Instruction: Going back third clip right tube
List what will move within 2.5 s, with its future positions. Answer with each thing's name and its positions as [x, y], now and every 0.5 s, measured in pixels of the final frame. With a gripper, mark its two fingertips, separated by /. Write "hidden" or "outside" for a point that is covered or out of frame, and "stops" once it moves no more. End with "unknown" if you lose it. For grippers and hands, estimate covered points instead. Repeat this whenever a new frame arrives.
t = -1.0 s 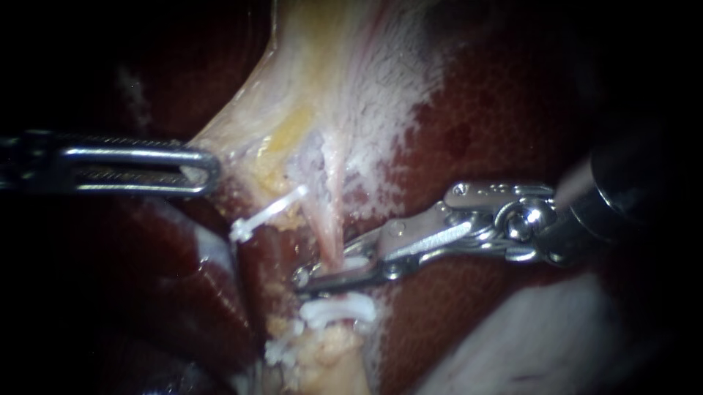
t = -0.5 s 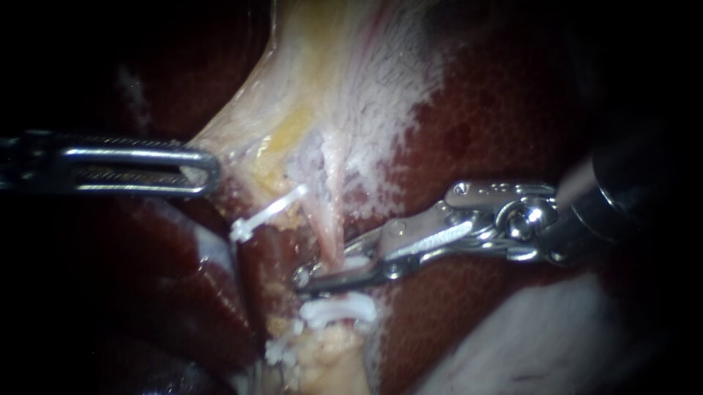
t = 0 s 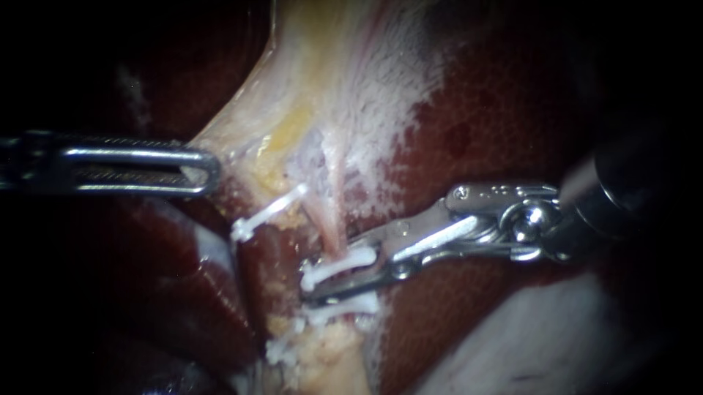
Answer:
white surgical clip: [269, 212] [268, 211] [268, 211] [266, 210] [285, 211] [316, 214]
left gripper: [215, 166]/[220, 177] [214, 166]/[219, 177] [214, 165]/[218, 176] [212, 163]/[216, 174] [227, 172]/[233, 183] [260, 193]/[266, 204]
right gripper: [304, 267]/[304, 300] [320, 224]/[315, 287] [361, 210]/[368, 279] [415, 195]/[423, 272] [417, 199]/[425, 275] [418, 201]/[426, 278]

